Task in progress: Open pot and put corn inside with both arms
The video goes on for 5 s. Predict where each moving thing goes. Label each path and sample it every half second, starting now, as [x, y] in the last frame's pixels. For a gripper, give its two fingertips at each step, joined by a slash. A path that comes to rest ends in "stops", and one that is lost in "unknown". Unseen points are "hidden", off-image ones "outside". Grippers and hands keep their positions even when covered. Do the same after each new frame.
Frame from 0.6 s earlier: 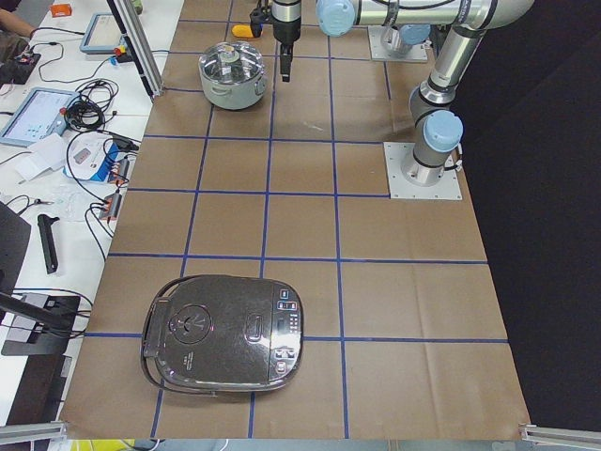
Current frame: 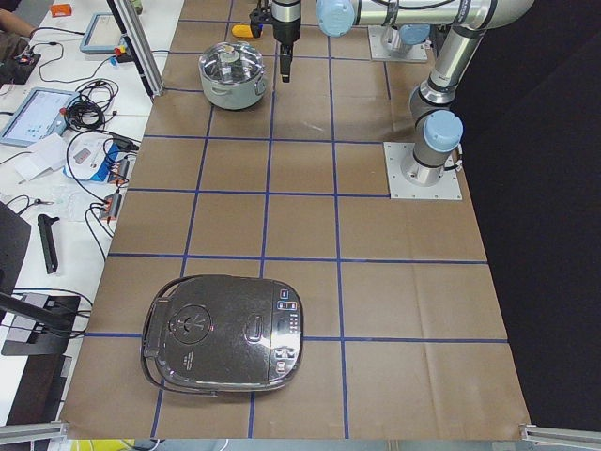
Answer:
left gripper: [285, 82]/[285, 72] [285, 82]/[285, 72] [285, 82]/[285, 72] [285, 83]/[284, 73] [264, 71]/[263, 62] [242, 59]/[242, 50] [230, 54]/[231, 46] [229, 57]/[230, 49] [229, 60]/[229, 52] stops

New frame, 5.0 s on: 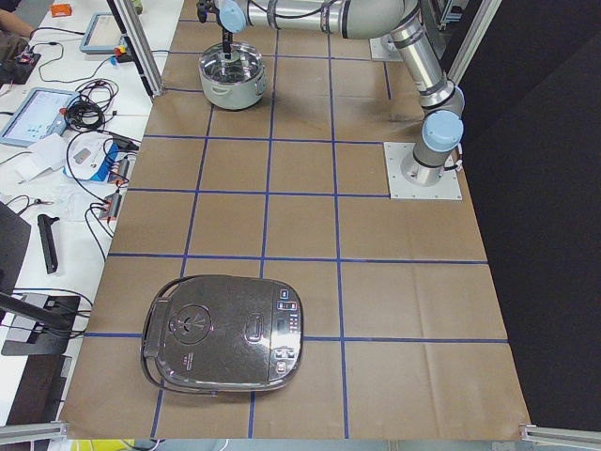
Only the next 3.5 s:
glass pot lid: [231, 61] [226, 79] [220, 96] [221, 128] [225, 156] [226, 160] [228, 163] [228, 164]
yellow corn cob: hidden hidden hidden hidden [233, 63] [232, 68] [231, 73] [231, 75]
left gripper: [227, 58]/[228, 54] [221, 75]/[222, 71] [215, 91]/[216, 87] [216, 124]/[217, 119] [220, 149]/[221, 142] [222, 140]/[223, 132] [224, 132]/[224, 121] [244, 96]/[244, 85]
right gripper: [244, 34]/[245, 29] [240, 33]/[241, 28] [235, 32]/[236, 28] [230, 46]/[231, 41] [227, 63]/[228, 57] outside outside outside

